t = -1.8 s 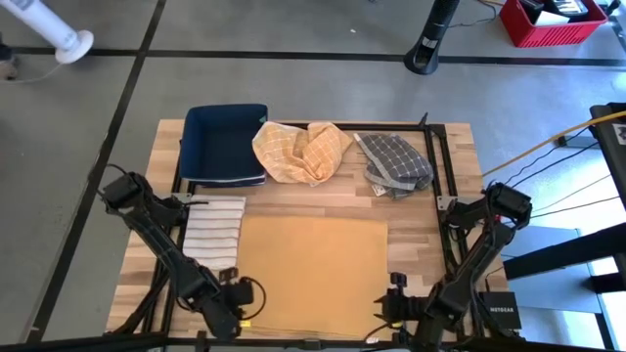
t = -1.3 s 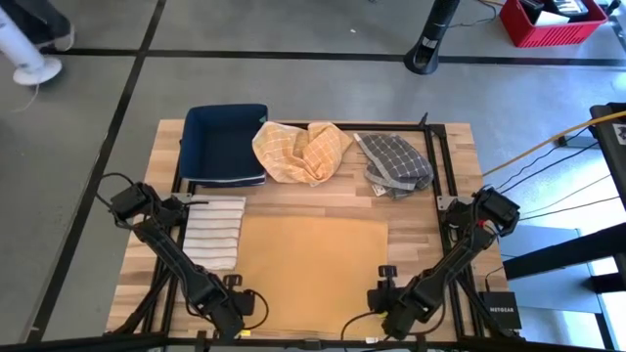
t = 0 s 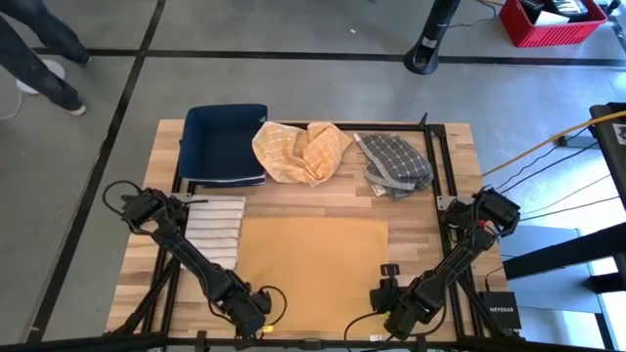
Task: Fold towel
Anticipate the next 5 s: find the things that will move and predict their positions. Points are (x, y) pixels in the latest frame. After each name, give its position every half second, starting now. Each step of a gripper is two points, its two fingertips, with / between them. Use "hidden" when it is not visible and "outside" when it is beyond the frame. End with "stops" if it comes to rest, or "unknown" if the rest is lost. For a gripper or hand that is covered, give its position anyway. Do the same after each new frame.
robot's left gripper: (250, 324)/(251, 332) (242, 334)/(243, 342) (276, 300)/(274, 309) (264, 263)/(264, 279) (251, 259)/(250, 273) (247, 258)/(249, 271) (253, 258)/(255, 271) (253, 258)/(254, 271) (251, 258)/(251, 272) (255, 260)/(255, 274) (251, 256)/(251, 270)
robot's right gripper: (378, 300)/(377, 289) (378, 301)/(378, 290) (369, 295)/(369, 282) (375, 271)/(375, 252) (371, 275)/(372, 258) (367, 273)/(369, 257) (373, 281)/(373, 263) (376, 276)/(377, 259) (382, 273)/(382, 256) stops

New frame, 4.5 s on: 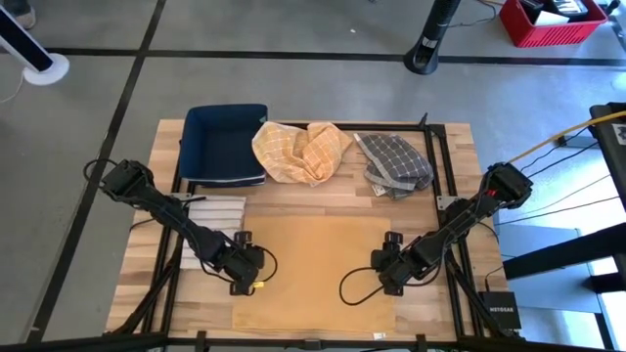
plain orange towel: (315, 274) (315, 274) (316, 274) (316, 274) (316, 273) (317, 272) (318, 270) (320, 263) (321, 255) (320, 251) (319, 248)
robot's left gripper: (255, 260)/(255, 274) (251, 256)/(251, 270) (250, 255)/(250, 269) (249, 255)/(250, 269) (249, 256)/(249, 269) (249, 261)/(249, 264) (250, 263)/(250, 263) (254, 249)/(254, 249) (251, 234)/(251, 234) (248, 275)/(248, 275) (255, 225)/(255, 225)
robot's right gripper: (382, 272)/(382, 256) (381, 272)/(382, 256) (381, 272)/(382, 256) (382, 273)/(383, 256) (382, 274)/(382, 257) (384, 266)/(384, 261) (383, 261)/(383, 261) (388, 249)/(388, 249) (392, 237)/(392, 237) (402, 270)/(402, 270) (395, 226)/(395, 226)

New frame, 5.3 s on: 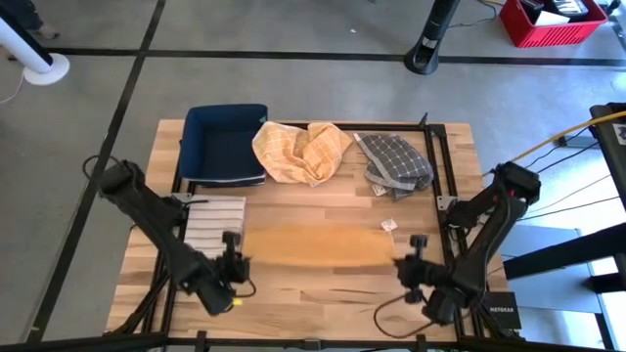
plain orange towel: (319, 246) (319, 258) (319, 270) (319, 272) (319, 272) (320, 272) (321, 272) (319, 275) (319, 273) (321, 270) (322, 260)
robot's left gripper: (251, 259)/(251, 260) (251, 288)/(251, 292) (258, 278)/(258, 287) (255, 255)/(256, 263) (256, 252)/(258, 259) (262, 253)/(263, 260) (261, 252)/(262, 260) (263, 255)/(264, 259) (263, 259)/(263, 259) (264, 251)/(264, 251) (264, 234)/(264, 235)
robot's right gripper: (391, 260)/(391, 260) (404, 292)/(403, 287) (388, 281)/(390, 269) (393, 250)/(395, 239) (377, 252)/(379, 243) (377, 253)/(378, 242) (384, 260)/(385, 251) (380, 264)/(380, 261) (381, 265)/(381, 264) (383, 254)/(383, 254) (386, 242)/(386, 242)

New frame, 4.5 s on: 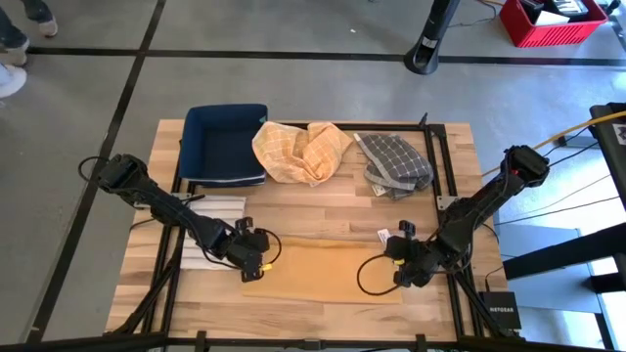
robot's left gripper: (264, 251)/(264, 251) (264, 234)/(264, 235) (263, 234)/(263, 235) (270, 242)/(272, 251) (261, 248)/(262, 256) (283, 252)/(284, 261) (325, 251)/(324, 260) (336, 254)/(335, 263) stops
robot's right gripper: (383, 254)/(383, 254) (386, 242)/(386, 242) (385, 243)/(386, 239) (369, 252)/(371, 241) (360, 270)/(360, 259) (369, 272)/(370, 261) (399, 270)/(405, 263) (395, 270)/(402, 266) (398, 276)/(408, 271) (399, 269)/(409, 265) (385, 270)/(394, 266)

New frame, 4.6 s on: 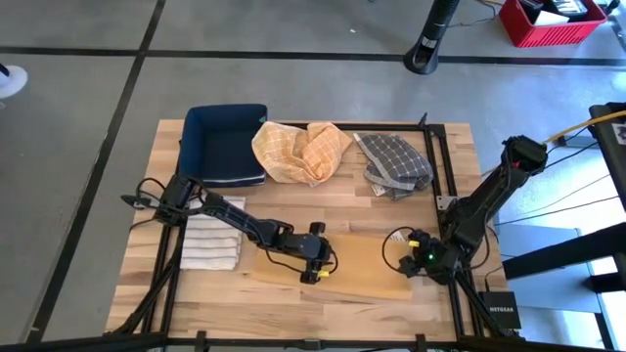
plain orange towel: (329, 264) (325, 263) (321, 262) (316, 258) (308, 255) (301, 255) (296, 254) (292, 254) (291, 254) (287, 255) (284, 256)
robot's left gripper: (334, 255)/(332, 264) (333, 255)/(332, 264) (334, 255)/(332, 264) (336, 256)/(335, 264) (336, 255)/(334, 263) (323, 249)/(322, 258) (287, 256)/(287, 265) (294, 257)/(293, 266) (257, 256)/(258, 265) (264, 256)/(265, 264) (262, 258)/(262, 266)
robot's right gripper: (397, 269)/(408, 264) (384, 269)/(392, 264) (383, 261)/(384, 261) (372, 254)/(372, 254) (351, 241)/(352, 240) (337, 242)/(337, 242) (323, 242)/(323, 241) (296, 245)/(296, 245) (294, 246)/(295, 245) (277, 247)/(278, 247) (269, 246)/(270, 245)

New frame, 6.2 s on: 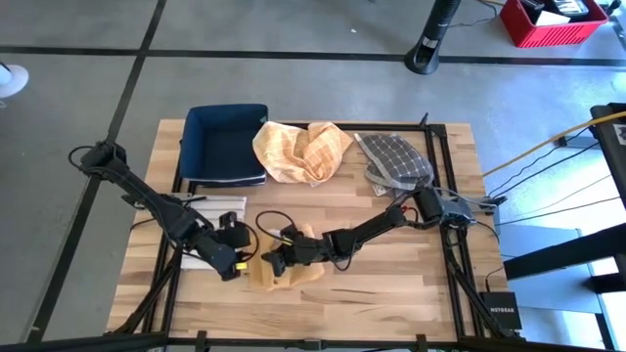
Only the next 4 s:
robot's left gripper: (251, 246)/(251, 254) (250, 245)/(251, 254) (250, 245)/(251, 254) (263, 253)/(264, 261) (261, 263)/(262, 270) (287, 241)/(288, 250) (296, 220)/(299, 227) (302, 222)/(305, 229) (280, 281)/(282, 289)
robot's right gripper: (261, 255)/(262, 254) (257, 264)/(261, 258) (256, 264)/(260, 257) (285, 260)/(287, 248) (308, 269)/(309, 257) (311, 268)/(312, 255) (304, 285)/(304, 272) (308, 292)/(306, 278) (313, 266)/(314, 253)

